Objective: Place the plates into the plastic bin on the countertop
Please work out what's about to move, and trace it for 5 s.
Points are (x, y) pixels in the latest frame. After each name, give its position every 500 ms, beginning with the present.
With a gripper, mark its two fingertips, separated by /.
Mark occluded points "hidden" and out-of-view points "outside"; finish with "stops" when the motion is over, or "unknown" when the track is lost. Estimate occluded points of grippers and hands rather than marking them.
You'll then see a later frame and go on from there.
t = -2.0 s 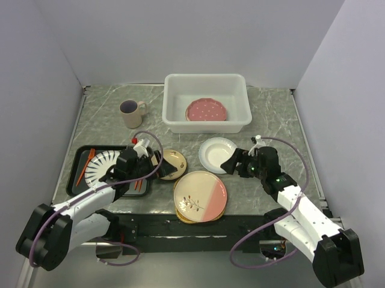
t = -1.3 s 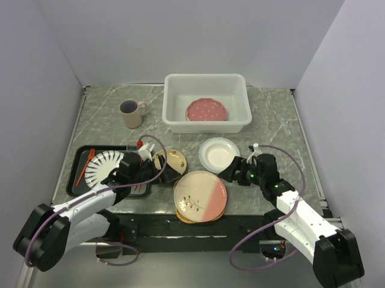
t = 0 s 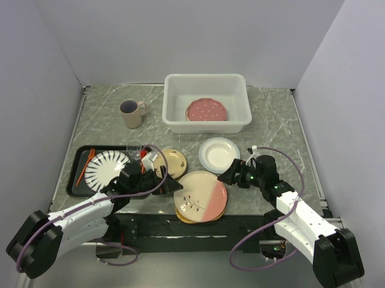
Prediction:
cream and pink plate: (200, 196) (200, 196) (200, 197) (199, 198) (199, 199) (199, 198) (199, 198) (200, 197) (200, 197) (199, 191) (197, 183)
robot's left gripper: (171, 187)/(182, 186) (174, 191)/(185, 190) (175, 190)/(186, 189) (176, 191)/(188, 190) (177, 190)/(189, 190) (178, 188)/(190, 187) (177, 181)/(191, 181) (177, 170)/(191, 171) (157, 162)/(175, 160) (156, 164)/(175, 162) (157, 152)/(177, 150)
robot's right gripper: (218, 178)/(229, 180) (219, 186)/(225, 188) (219, 189)/(223, 190) (216, 188)/(219, 189) (216, 190)/(217, 190) (216, 190)/(217, 190) (216, 189)/(217, 189) (217, 189)/(218, 189) (217, 188)/(218, 188) (216, 182)/(217, 182) (214, 172)/(215, 173)

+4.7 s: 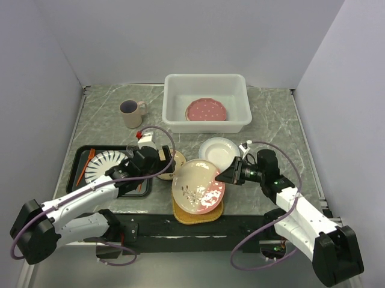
cream and pink plate: (199, 187) (196, 180) (193, 173) (192, 156) (191, 137) (190, 114) (194, 100) (197, 89) (200, 90) (203, 94) (205, 98)
robot's left gripper: (155, 164)/(174, 161) (156, 151)/(176, 148) (141, 145)/(161, 139) (135, 148)/(154, 141) (134, 148)/(153, 141) (139, 149)/(157, 143) (141, 151)/(159, 145) (144, 151)/(162, 146) (146, 152)/(164, 147) stops
robot's right gripper: (215, 178)/(216, 178) (212, 171)/(213, 172) (210, 165)/(211, 165) (207, 151)/(208, 151) (210, 129)/(211, 129) (208, 105)/(209, 106) (212, 94)/(213, 95) (216, 84)/(217, 85) (220, 77)/(221, 78) (220, 89)/(221, 91) (220, 96)/(221, 98)

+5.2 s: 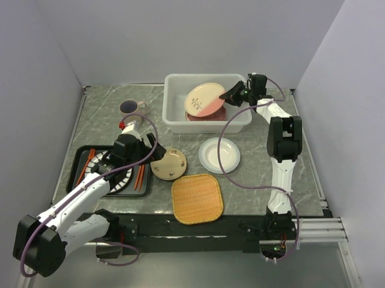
robot's left gripper: (147, 155)/(165, 150) (148, 155)/(165, 150) (147, 154)/(165, 149) (148, 156)/(165, 151) (149, 157)/(166, 153) (152, 160)/(168, 156) (155, 161)/(171, 157) (158, 166)/(174, 163) (160, 177)/(176, 175) (163, 184)/(179, 182) (169, 187)/(184, 185)
robot's right gripper: (220, 97)/(221, 99) (221, 99)/(222, 101) (222, 104)/(225, 106) (224, 104)/(229, 107) (225, 95)/(232, 100) (218, 86)/(230, 91) (219, 110)/(234, 115) (219, 127)/(234, 130) (218, 151)/(232, 153) (216, 179)/(228, 182) (213, 189)/(223, 192)

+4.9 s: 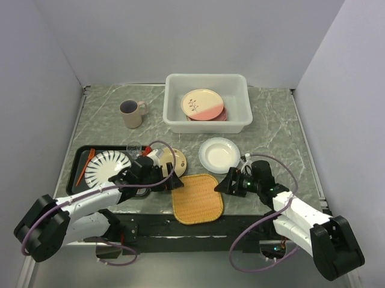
orange woven square plate: (197, 199) (197, 199) (199, 201) (199, 201) (200, 199) (201, 195) (197, 185) (194, 177) (195, 166) (199, 153) (201, 142)
robot's left gripper: (168, 186)/(183, 184) (172, 190)/(187, 188) (177, 189)/(192, 188) (178, 189)/(193, 188) (177, 190)/(192, 189) (172, 183)/(189, 183) (169, 173)/(187, 174) (165, 166)/(183, 166) (155, 157)/(172, 154) (150, 153)/(166, 149) (150, 154)/(165, 149)
robot's right gripper: (214, 189)/(224, 191) (211, 190)/(219, 193) (206, 195)/(212, 197) (207, 198)/(208, 199) (208, 199)/(209, 199) (209, 192)/(210, 192) (206, 183)/(207, 183) (202, 174)/(203, 174) (204, 165)/(204, 165) (209, 152)/(209, 153) (210, 140)/(211, 141)

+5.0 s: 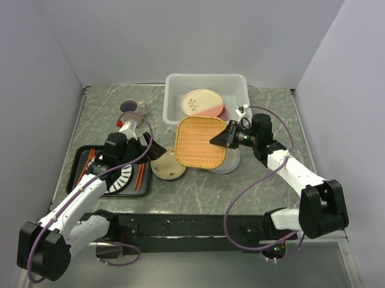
orange woven square plate: (201, 142) (201, 126) (202, 103) (203, 91) (203, 91) (203, 93) (204, 98) (204, 101) stops
robot's right gripper: (210, 140)/(211, 141) (211, 125)/(211, 125) (210, 104)/(211, 104) (212, 91)/(212, 92) (213, 87)/(213, 88) (212, 94)/(212, 94) (212, 99)/(213, 99) (213, 103)/(214, 104) (214, 105)/(220, 110) (216, 98)/(231, 104) (212, 93)/(229, 96)

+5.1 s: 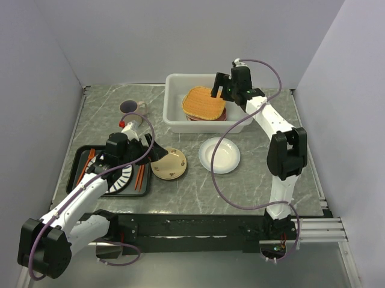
robot's right gripper: (212, 93)/(230, 96) (223, 104)/(241, 108) (223, 127)/(241, 132) (230, 149)/(246, 155) (226, 157)/(238, 165) (223, 157)/(231, 163) (225, 162)/(226, 163) (225, 164)/(226, 165) (228, 165)/(229, 166) (229, 165)/(230, 166) (229, 159)/(231, 160)

